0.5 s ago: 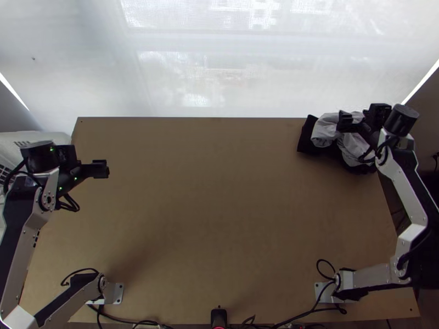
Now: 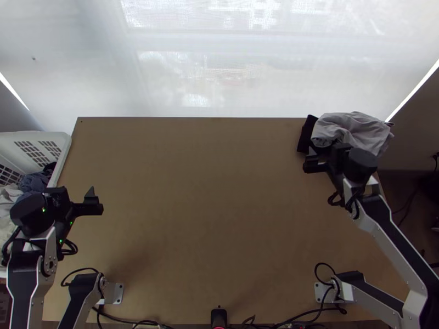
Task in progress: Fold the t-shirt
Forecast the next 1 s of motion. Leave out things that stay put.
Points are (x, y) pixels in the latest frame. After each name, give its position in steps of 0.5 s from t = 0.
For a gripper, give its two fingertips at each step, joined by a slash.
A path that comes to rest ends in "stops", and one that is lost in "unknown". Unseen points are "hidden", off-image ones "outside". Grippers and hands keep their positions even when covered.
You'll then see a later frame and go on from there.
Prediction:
robot's left gripper: (65, 186)/(96, 187) (61, 208)/(91, 203) (74, 215)/(100, 210)
robot's right gripper: (308, 145)/(335, 141) (307, 189)/(334, 187) (320, 201)/(347, 203)

